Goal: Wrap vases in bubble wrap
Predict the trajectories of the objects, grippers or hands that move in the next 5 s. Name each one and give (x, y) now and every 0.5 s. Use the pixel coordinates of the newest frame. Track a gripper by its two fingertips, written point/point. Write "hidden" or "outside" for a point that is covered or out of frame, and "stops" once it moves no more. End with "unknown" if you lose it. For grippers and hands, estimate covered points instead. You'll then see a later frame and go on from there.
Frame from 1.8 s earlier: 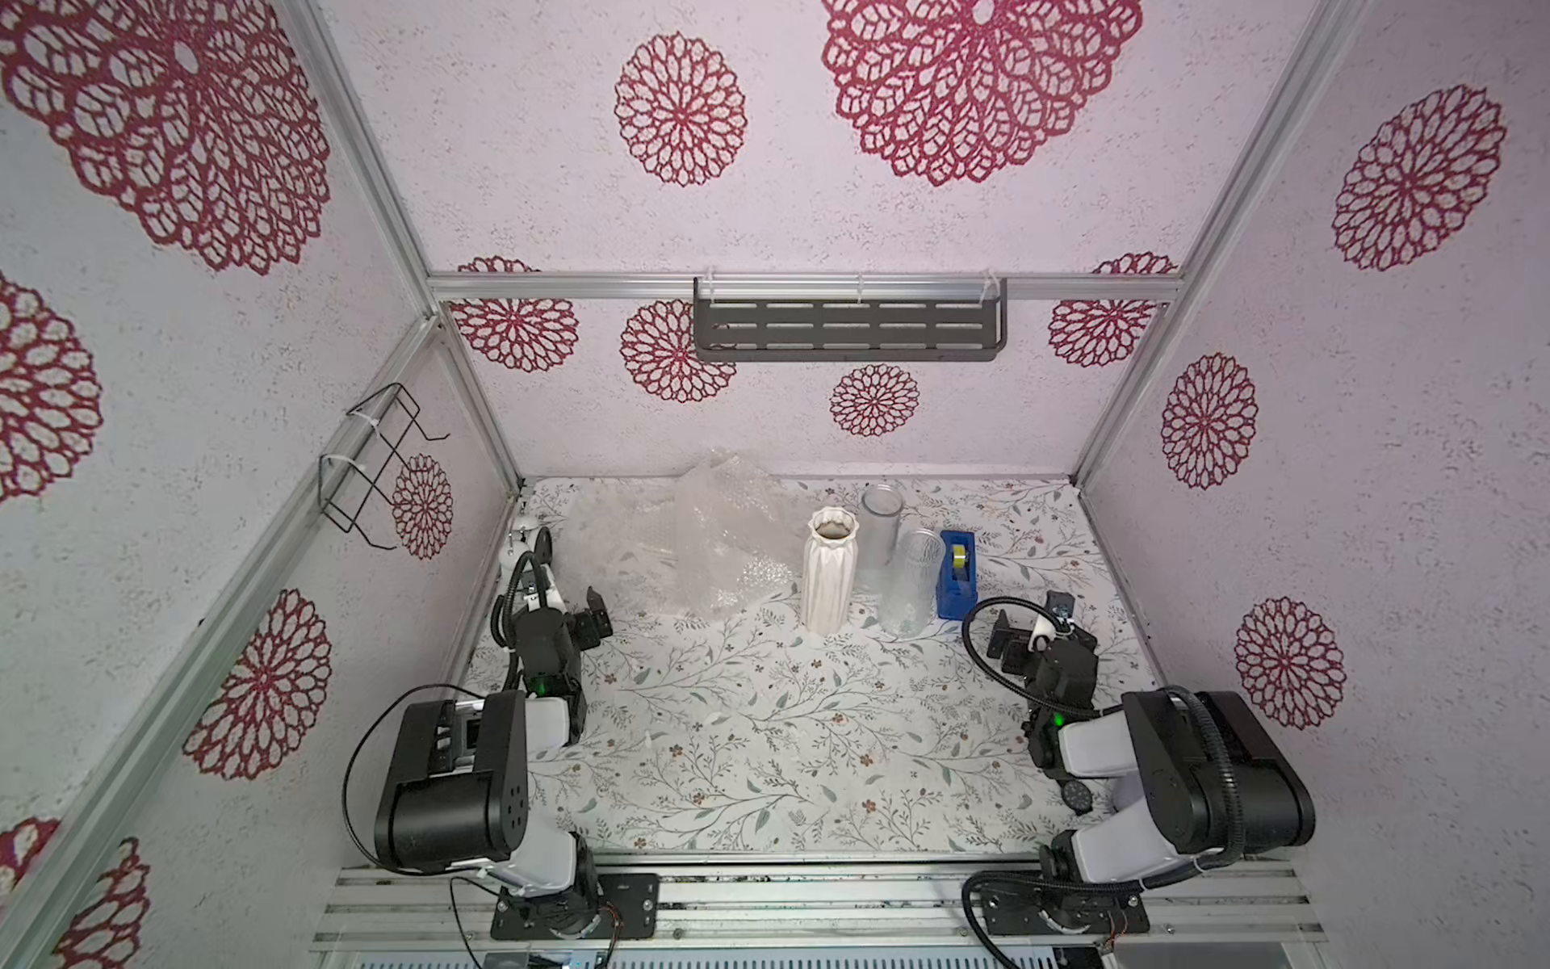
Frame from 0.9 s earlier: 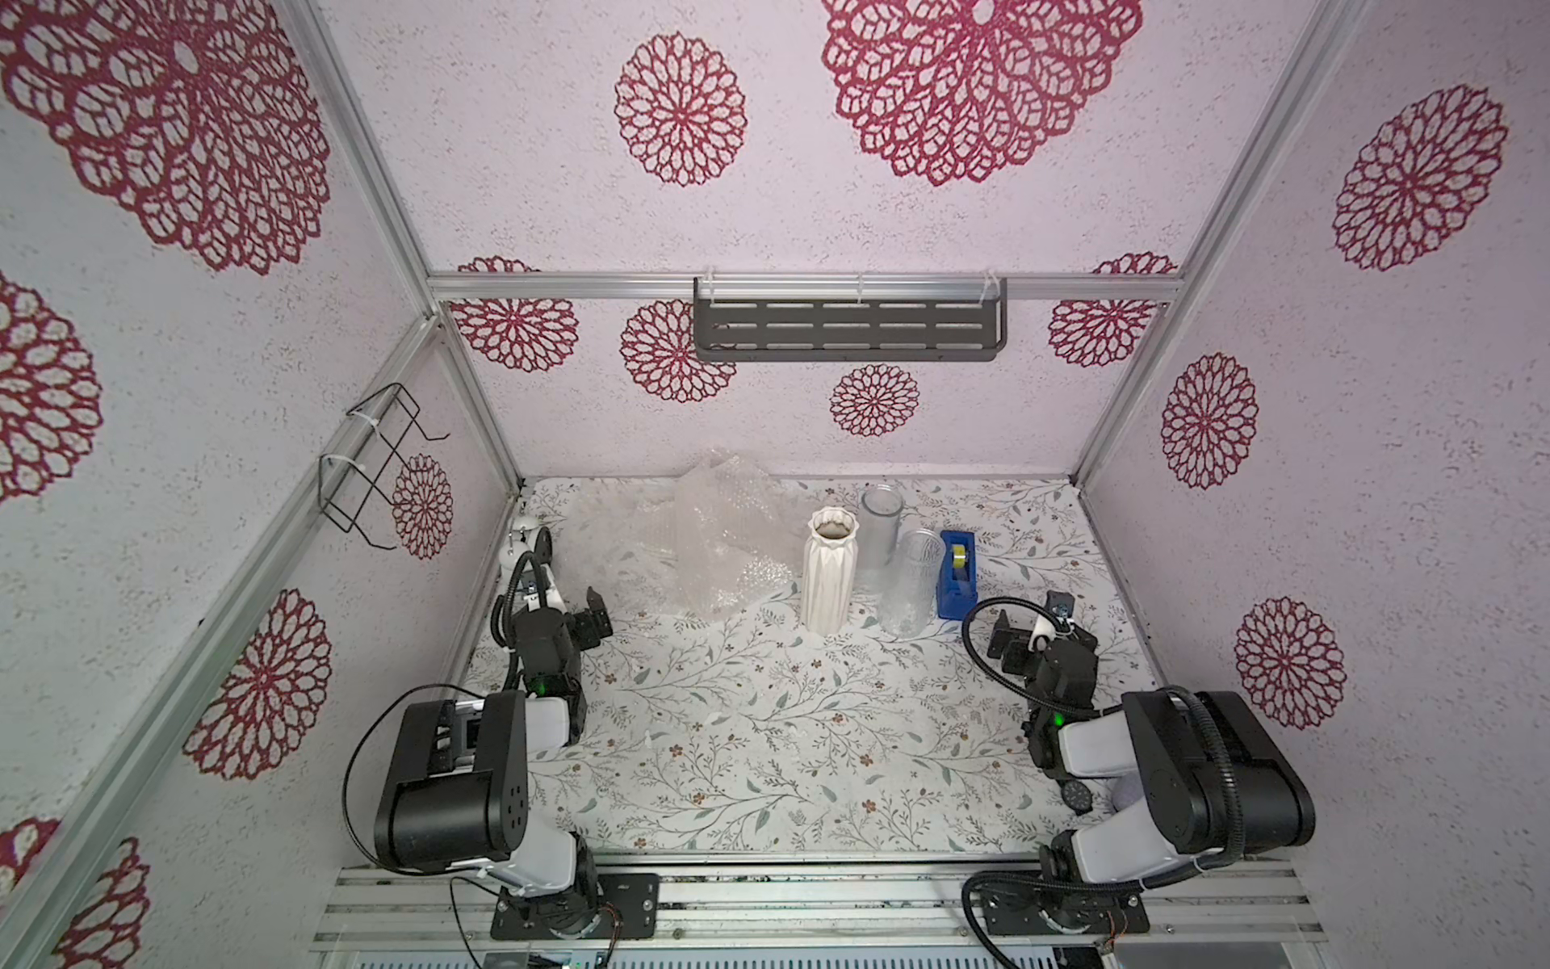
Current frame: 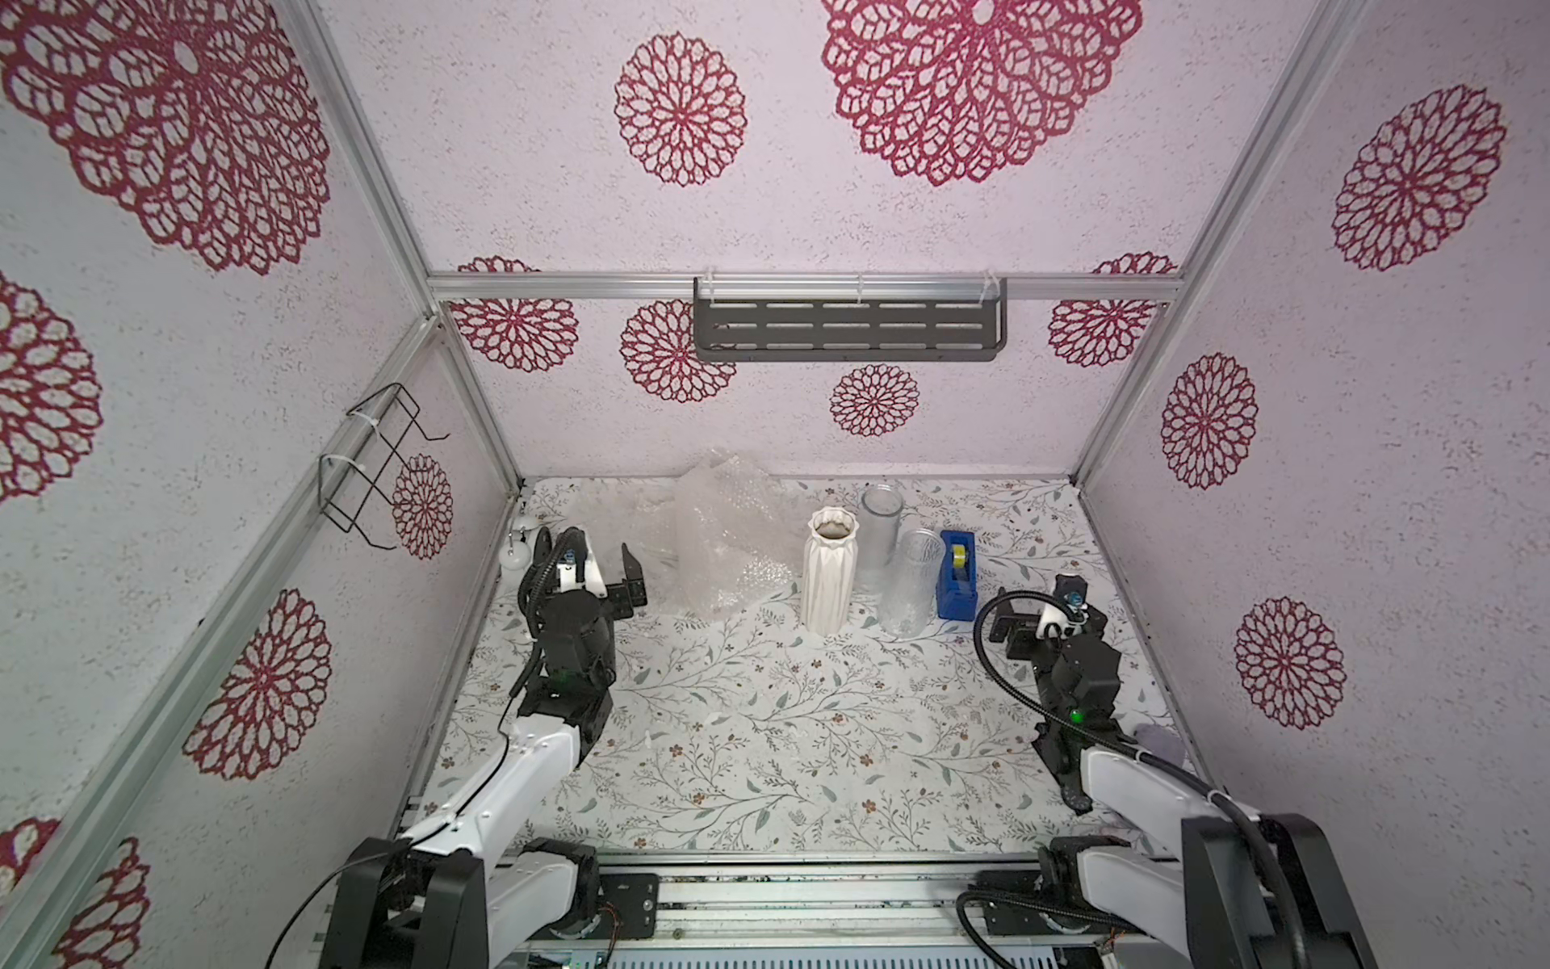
clear bubble wrap sheet: (722, 538) (722, 538) (722, 538) (722, 539) (723, 543) (710, 596) (694, 633) (688, 637) (688, 647) (687, 660) (682, 663)
robot's left gripper: (552, 558)/(621, 547) (555, 571)/(611, 536) (681, 561)/(739, 552) (707, 570)/(743, 567) (706, 572)/(708, 571) (667, 653)/(668, 652) (601, 732)/(626, 702) (615, 619)/(649, 592) (624, 700)/(654, 676) (631, 714)/(665, 685) (640, 618)/(670, 593)
robot's right gripper: (1001, 592)/(1067, 596) (1034, 587)/(1093, 610) (1016, 617)/(1072, 642) (1010, 626)/(1065, 650) (997, 628)/(1048, 648) (901, 630)/(951, 628) (765, 654)/(813, 637) (732, 678)/(778, 658) (739, 668)/(785, 648) (742, 621)/(787, 603) (711, 703)/(755, 670)

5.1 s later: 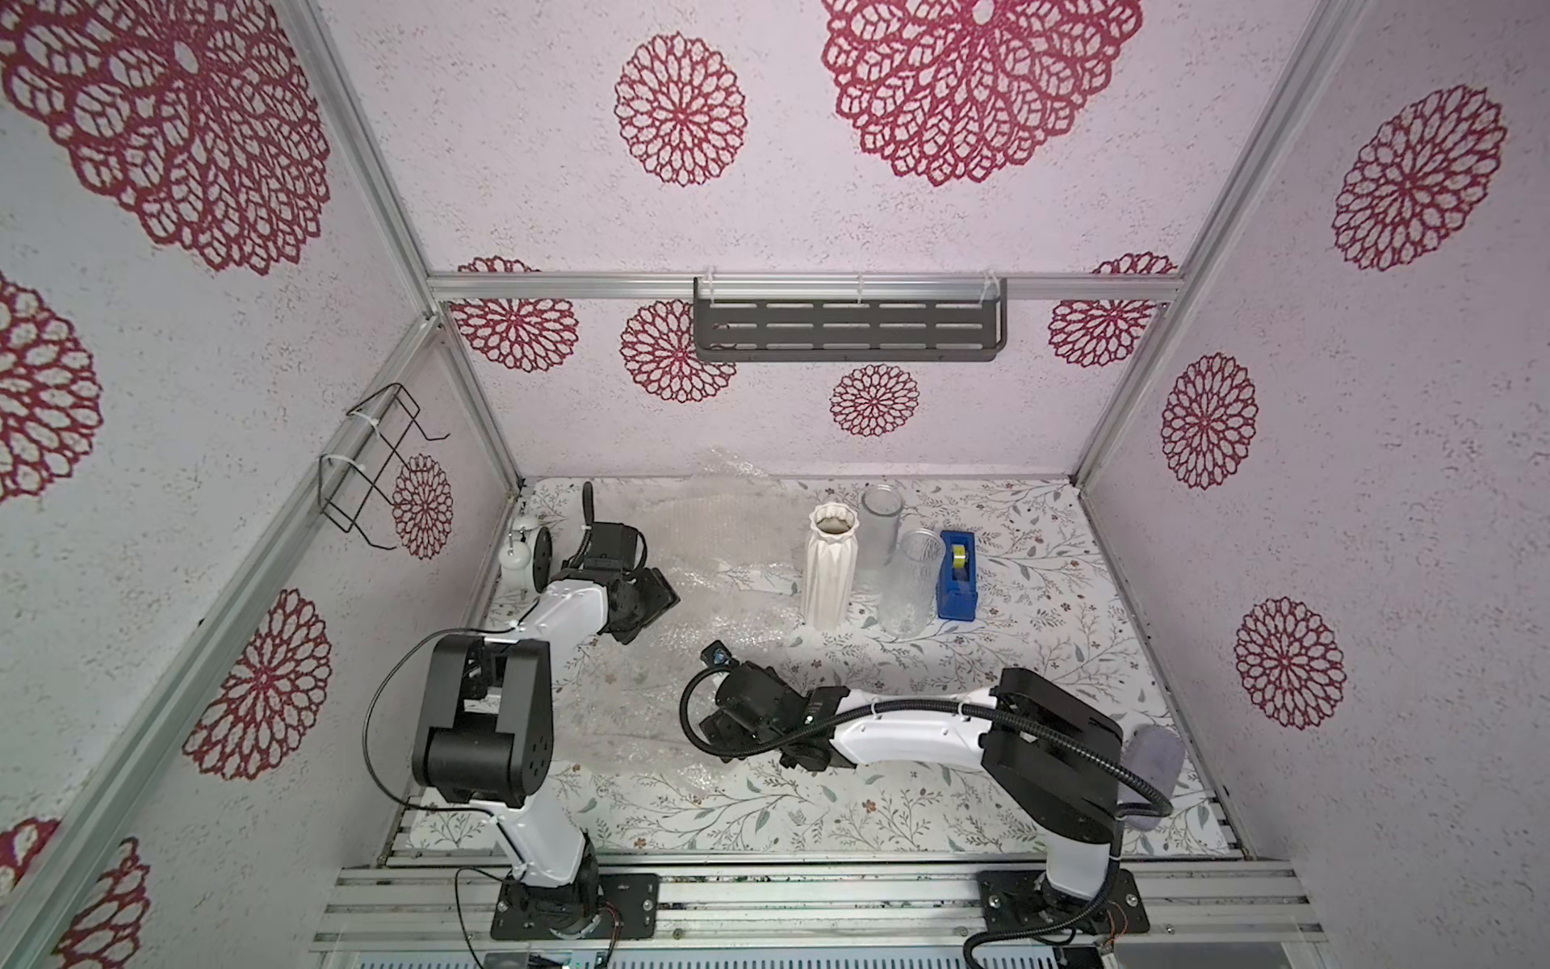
clear bubble wrap sheet: (681, 664) (676, 659) (690, 660) (688, 669) (691, 679) (694, 682) (701, 682) (709, 677) stops
robot's left gripper: (642, 622)/(671, 596) (621, 641)/(649, 611) (619, 628)/(650, 598) (639, 632)/(670, 605) (635, 643)/(666, 616) (614, 641)/(646, 611) (689, 595)/(721, 572) (681, 595)/(710, 572) (671, 586)/(702, 561) (614, 599)/(665, 565) (588, 657)/(641, 624)
robot's right gripper: (709, 721)/(752, 686) (757, 690)/(802, 662) (782, 670)/(827, 637) (728, 723)/(766, 679) (765, 753)/(805, 708) (784, 747)/(825, 703) (780, 738)/(825, 697) (792, 749)/(837, 709) (801, 721)/(849, 683) (844, 638)/(905, 608) (819, 610)/(873, 579)

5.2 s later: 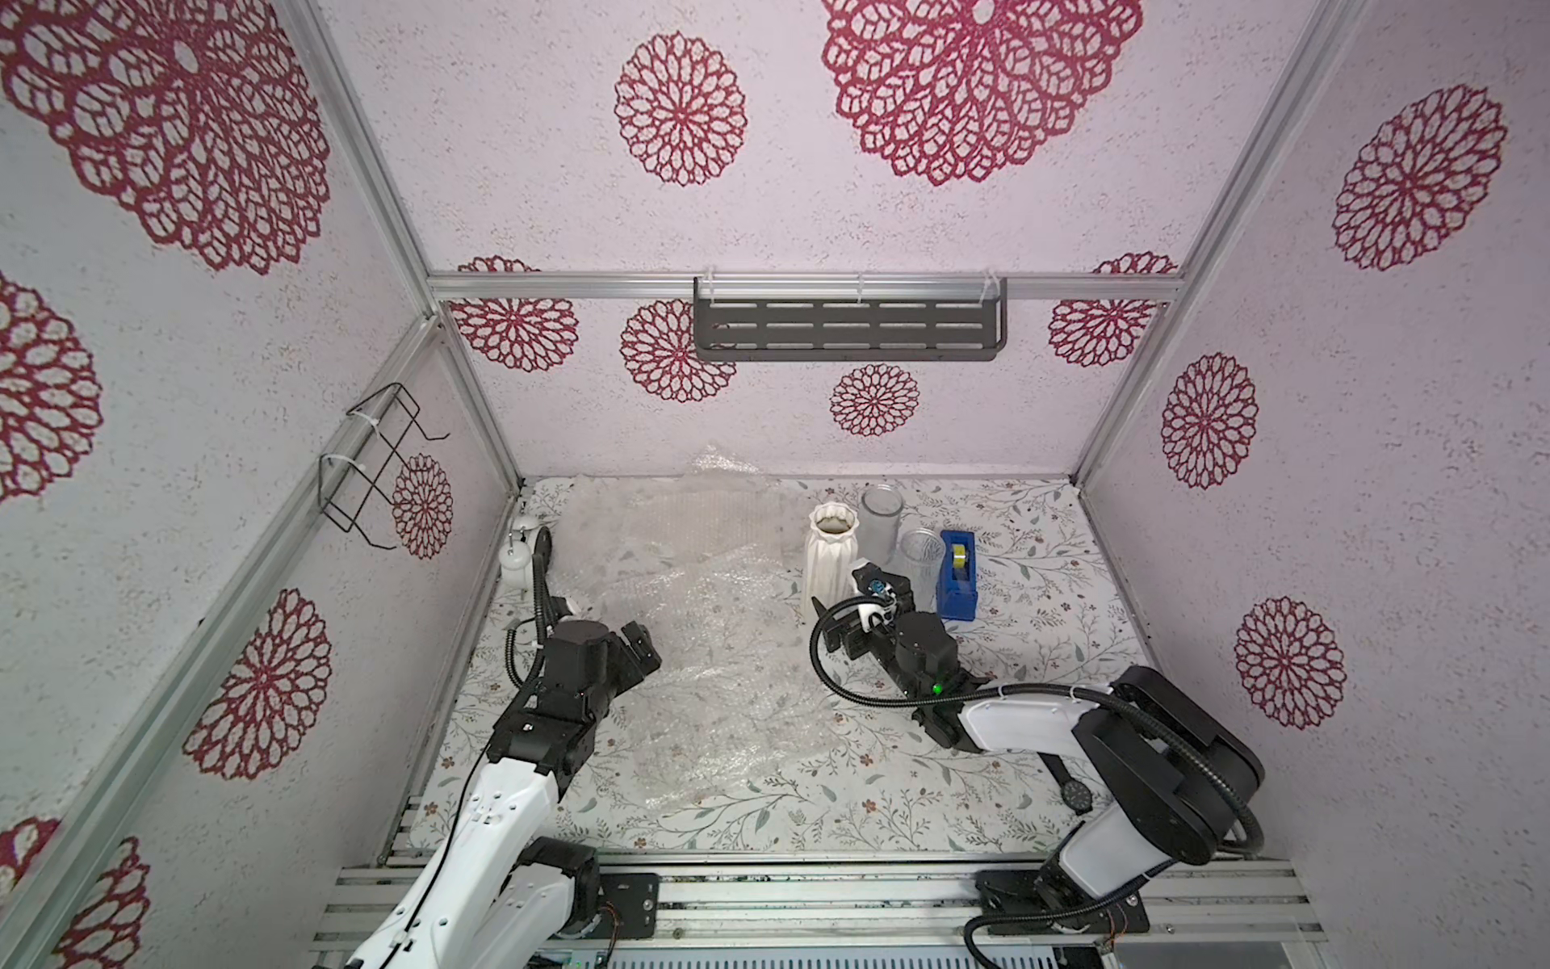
white ribbed vase: (828, 567) (828, 567) (828, 567) (828, 567) (829, 567) (829, 571) (820, 590) (819, 632) (786, 657) (769, 675) (758, 691)
robot's left gripper: (593, 663)/(646, 631) (600, 676)/(653, 645) (601, 678)/(653, 647) (601, 683)/(653, 652) (602, 689)/(653, 656) (603, 700)/(653, 666) (626, 684)/(673, 656) (669, 623)/(707, 600) (606, 658)/(655, 625) (556, 677)/(604, 637) (553, 684)/(602, 644)
robot's right gripper: (815, 599)/(870, 570) (812, 585)/(865, 557) (806, 573)/(858, 547) (799, 569)/(847, 543) (801, 564)/(845, 543) (805, 572)/(848, 549) (800, 596)/(843, 562) (807, 658)/(840, 612) (772, 691)/(790, 635) (738, 712)/(742, 655) (741, 720)/(738, 666)

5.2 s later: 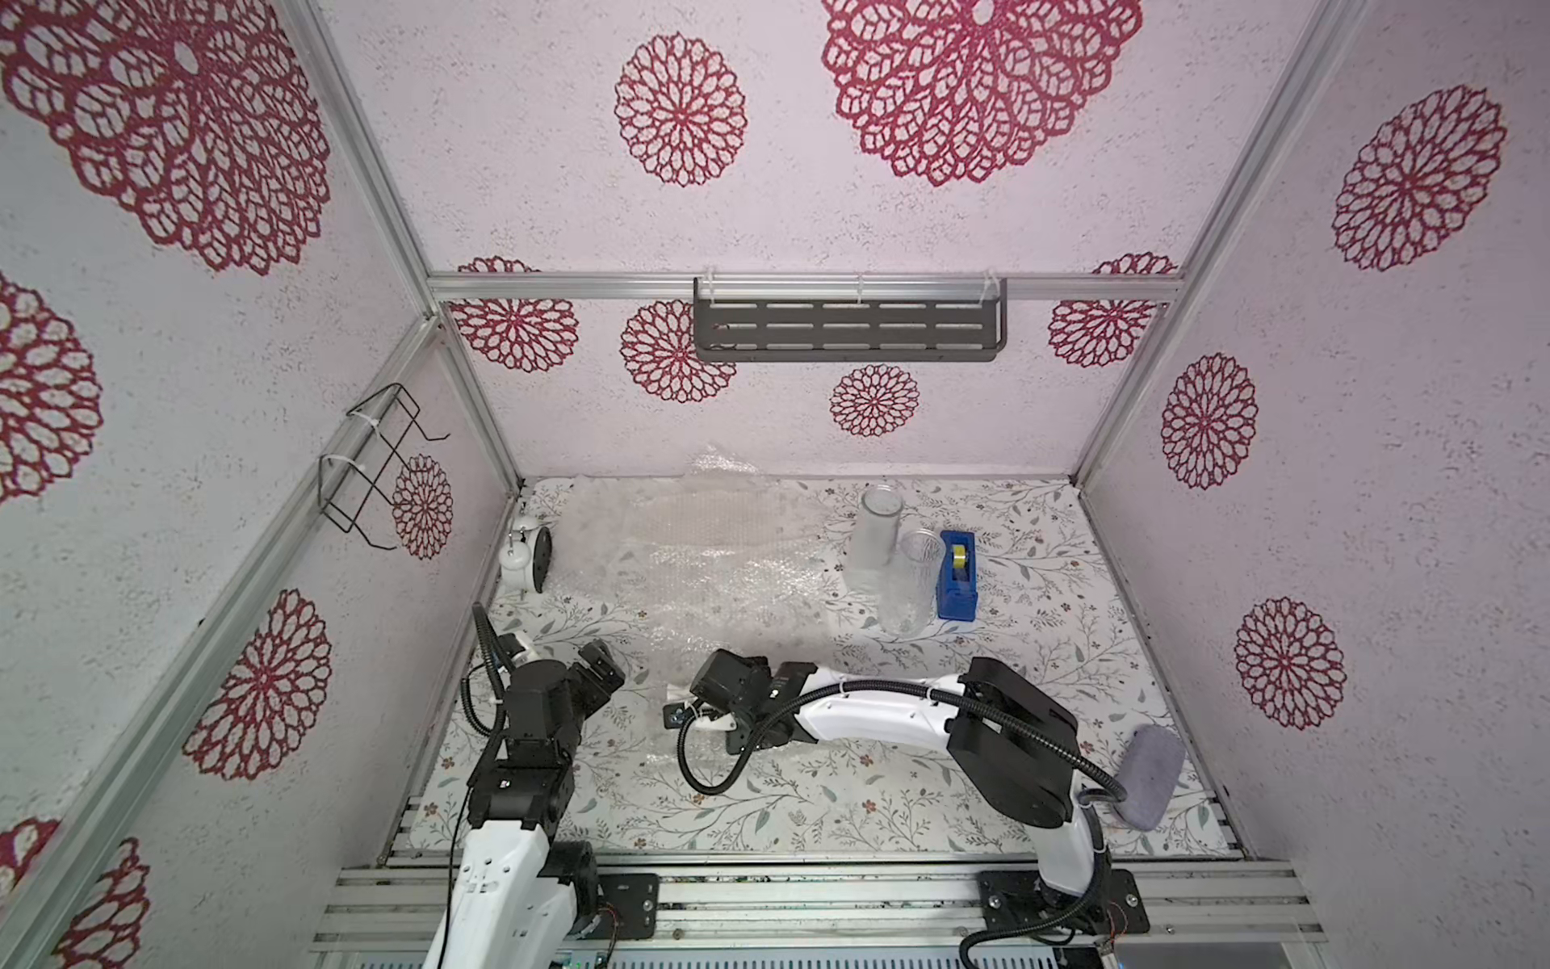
white ribbed vase: (753, 698) (751, 698) (751, 698) (749, 698) (748, 698) (748, 695) (748, 691) (745, 681) (744, 674) stops
robot's left gripper: (553, 685)/(602, 645) (573, 689)/(621, 651) (620, 682)/(664, 656) (630, 681)/(674, 656) (639, 684)/(684, 661) (649, 666)/(696, 648) (669, 652)/(715, 641) (680, 651)/(721, 643) (691, 645)/(725, 640) (698, 642)/(725, 638) (653, 616)/(692, 604)
robot's right gripper: (741, 725)/(737, 670) (734, 727)/(732, 662) (754, 774)/(756, 721) (774, 781)/(775, 754) (781, 755)/(781, 747) (777, 742)/(778, 739) (775, 711)/(776, 709) (773, 694)/(774, 691) (771, 665)/(772, 663) (770, 654)/(772, 652) (768, 645)/(770, 644)

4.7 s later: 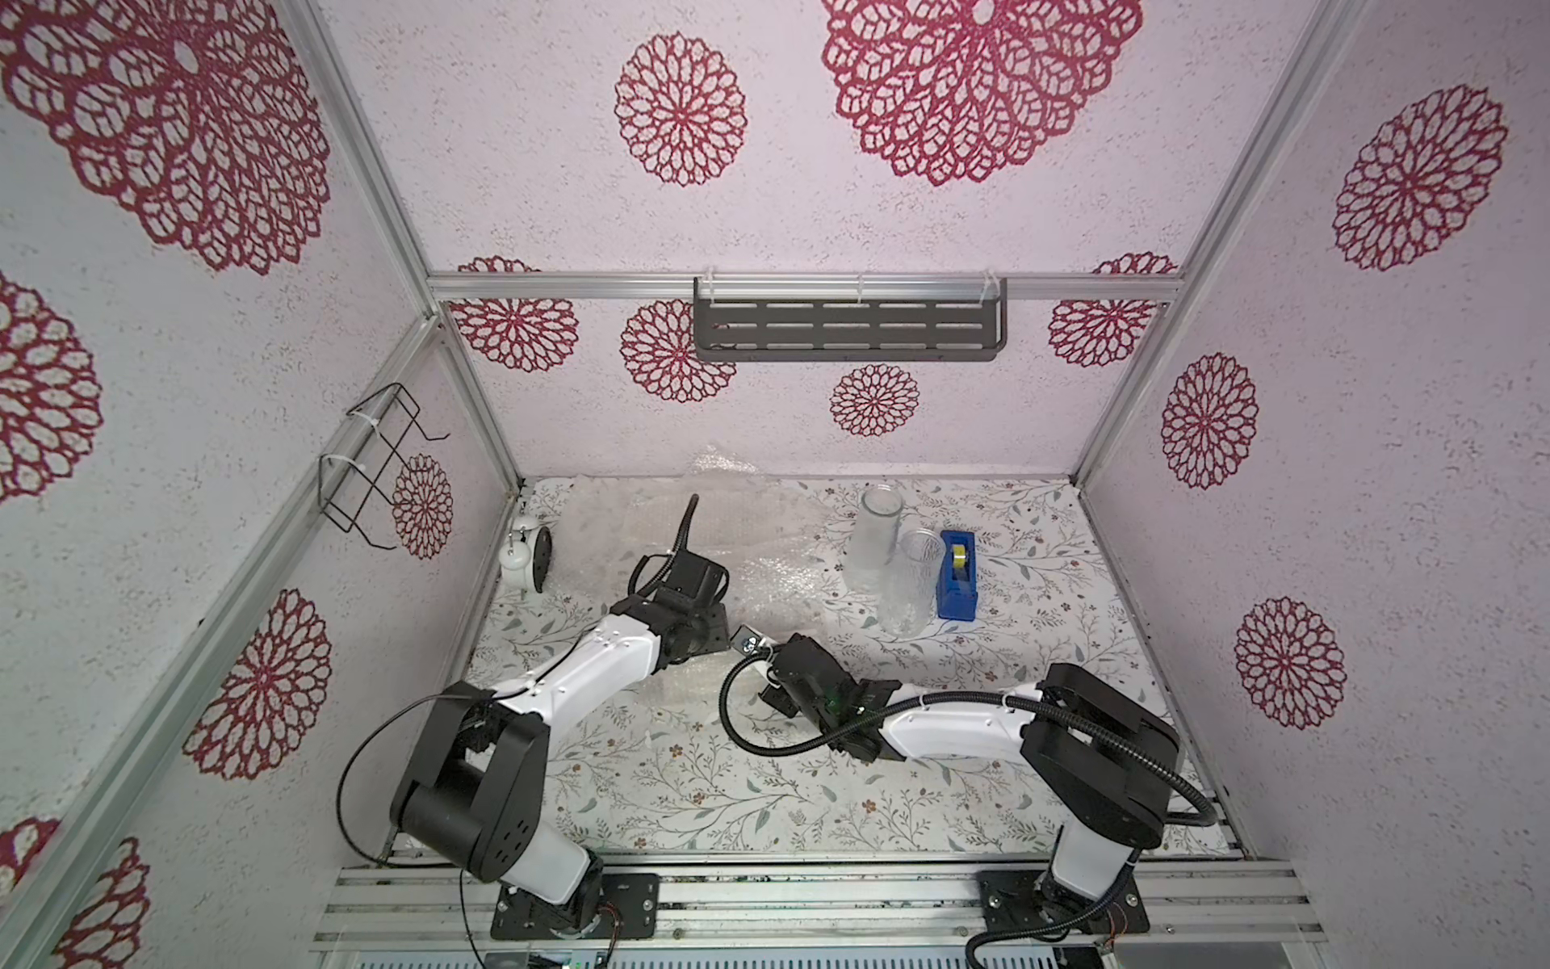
robot's left gripper: (687, 635)/(721, 629) (650, 667)/(688, 654) (647, 679)/(697, 661) (648, 665)/(696, 644) (649, 664)/(698, 642) (648, 666)/(697, 644) (646, 664)/(695, 643) (645, 656)/(693, 633) stops
robot's right gripper: (769, 650)/(771, 648) (768, 641)/(770, 640) (768, 639)/(770, 636) (765, 640)/(790, 616) (770, 659)/(789, 615) (769, 678)/(776, 621) (774, 685)/(780, 627) (774, 681)/(780, 625) stops

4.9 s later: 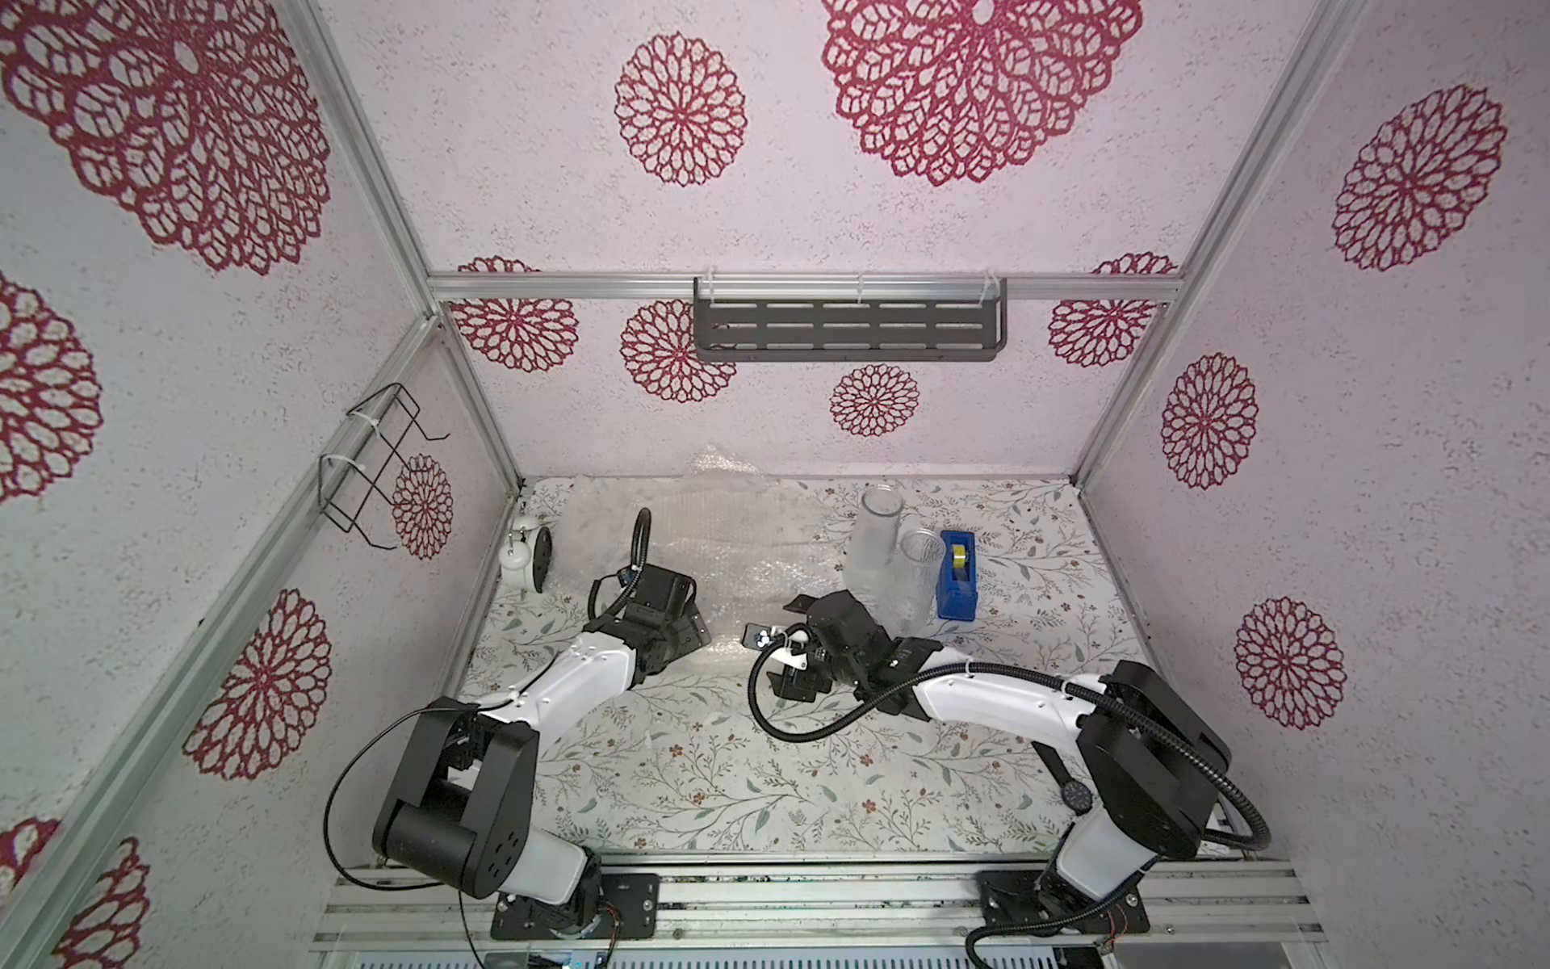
white ribbed vase: (746, 642) (745, 639) (743, 636) (740, 631) (738, 632) (732, 639) (726, 645) stops
robot's left gripper: (646, 650)/(694, 627) (647, 649)/(695, 625) (646, 642)/(694, 620) (646, 634)/(693, 612) (645, 632)/(693, 610) (641, 635)/(690, 613) (641, 633)/(690, 612) (643, 627)/(694, 605) (607, 620)/(662, 591) (614, 661)/(665, 628) (620, 653)/(669, 619)
robot's right gripper: (772, 672)/(787, 610) (775, 681)/(786, 621) (779, 668)/(784, 609) (780, 660)/(782, 604) (775, 671)/(777, 620) (754, 693)/(769, 646) (744, 702)/(770, 652) (742, 702)/(770, 656) (740, 701)/(770, 657) (726, 697)/(765, 665) (711, 697)/(753, 678)

